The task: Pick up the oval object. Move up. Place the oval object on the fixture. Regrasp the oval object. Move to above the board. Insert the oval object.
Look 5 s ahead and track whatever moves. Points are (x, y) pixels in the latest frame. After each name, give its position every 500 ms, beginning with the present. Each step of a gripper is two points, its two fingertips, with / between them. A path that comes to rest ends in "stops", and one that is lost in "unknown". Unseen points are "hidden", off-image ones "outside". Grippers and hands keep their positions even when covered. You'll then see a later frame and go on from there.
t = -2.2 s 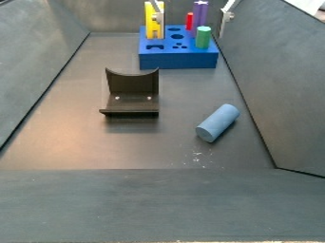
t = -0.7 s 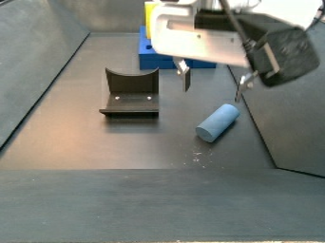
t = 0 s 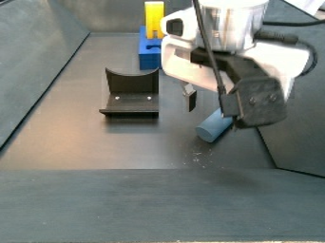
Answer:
light blue oval peg: (218, 123) (218, 123) (216, 122) (214, 118) (212, 116) (213, 107) (214, 94) (218, 79) (222, 58) (213, 36) (193, 23)
gripper: (193, 110)/(232, 127) (192, 111)/(225, 129) (192, 118)/(222, 137) (200, 122)/(214, 130) (199, 121)/(212, 129) (199, 113)/(213, 122) (200, 99)/(215, 109) (202, 84)/(218, 93) (207, 63)/(224, 71) (208, 40)/(227, 48) (177, 26)/(195, 30)

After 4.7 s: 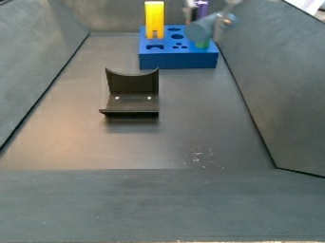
light blue oval peg: (210, 27) (182, 21) (156, 16) (141, 17) (132, 20) (130, 27) (132, 54) hidden (133, 86) stops
gripper: (193, 32)/(211, 38) (166, 24)/(184, 27) (145, 23)/(164, 25) (129, 27)/(150, 28) (120, 32)/(141, 32) (119, 32)/(140, 31) (123, 60)/(142, 59) (123, 86)/(140, 86) (113, 98)/(149, 97) (108, 78)/(147, 78) (103, 55)/(146, 55)

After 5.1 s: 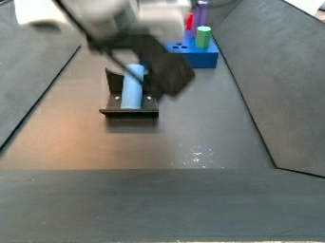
gripper: (103, 50)/(146, 49) (104, 11)/(147, 9) (106, 9)/(148, 5) (106, 11)/(149, 6) (106, 10)/(150, 6) (106, 8)/(151, 5) (106, 8)/(151, 5) (113, 41)/(154, 36) (115, 69)/(154, 66) (115, 82)/(151, 80) (122, 82)/(145, 80)

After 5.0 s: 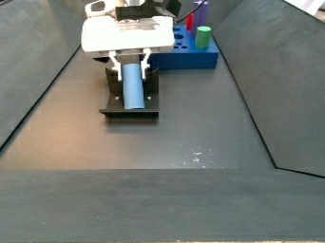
light blue oval peg: (133, 86) (138, 69) (144, 33) hidden hidden hidden hidden hidden hidden hidden hidden
gripper: (122, 82)/(145, 80) (130, 63)/(148, 62) (136, 25)/(155, 27) outside outside outside outside outside outside outside outside

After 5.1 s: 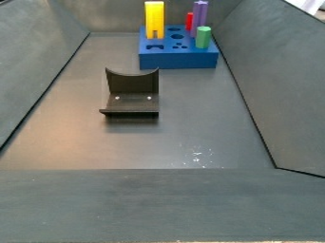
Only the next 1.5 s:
gripper: outside outside (169, 7)/(180, 6) (170, 18)/(180, 17)

